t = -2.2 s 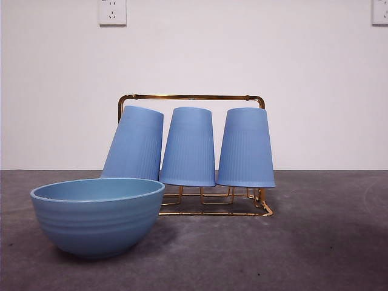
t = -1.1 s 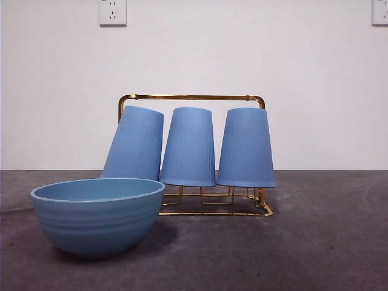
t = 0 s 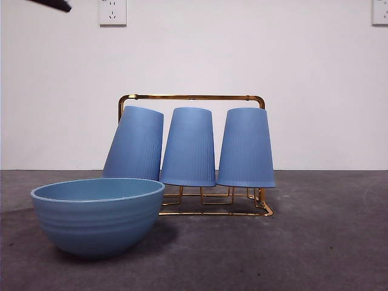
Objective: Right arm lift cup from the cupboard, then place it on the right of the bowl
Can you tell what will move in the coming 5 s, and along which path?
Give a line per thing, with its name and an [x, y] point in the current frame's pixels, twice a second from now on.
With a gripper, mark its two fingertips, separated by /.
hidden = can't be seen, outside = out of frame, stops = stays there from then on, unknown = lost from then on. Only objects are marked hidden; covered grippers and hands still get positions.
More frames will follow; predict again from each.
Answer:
blue ribbed cup: [246, 149] [246, 149] [246, 149] [246, 149] [246, 149] [247, 135] [254, 95] [278, 56] [293, 72] [264, 91] [213, 91]
left gripper: [70, 10]/[106, 0] [62, 25]/[100, 0] [64, 25]/[102, 0] [66, 25]/[104, 0] [66, 26]/[104, 0] [65, 31]/[104, 0] [70, 57]/[112, 11] [90, 101]/[135, 41] [125, 116]/[166, 37] [157, 108]/[187, 8] [175, 96]/[194, 5]
right gripper: outside outside [306, 14]/[352, 43] [246, 67]/[294, 88] [223, 112]/[271, 120] [227, 111]/[270, 114] [239, 73]/[280, 77] [267, 26]/[312, 37] [292, 29]/[340, 59] [274, 40]/[315, 93] [231, 42]/[258, 110]

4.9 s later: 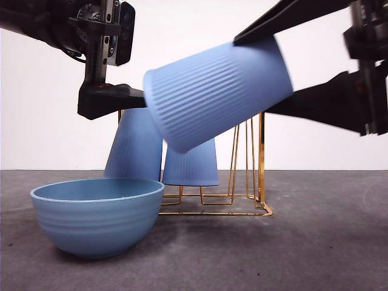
blue ribbed cup: [216, 92] [191, 81] [185, 99] [197, 137] [210, 165] [211, 189] stops
left gripper: [175, 102]/[195, 0] [179, 53]/[187, 38] [186, 65]/[194, 54] [210, 104]/[218, 97] [229, 147]/[238, 145] [217, 187]/[247, 188] [206, 127]/[254, 121] [135, 48]/[182, 27] outside outside outside
right gripper: [234, 42]/[262, 110] [210, 38]/[234, 112] [221, 23]/[262, 125] [269, 27]/[319, 116] outside outside outside outside outside outside outside

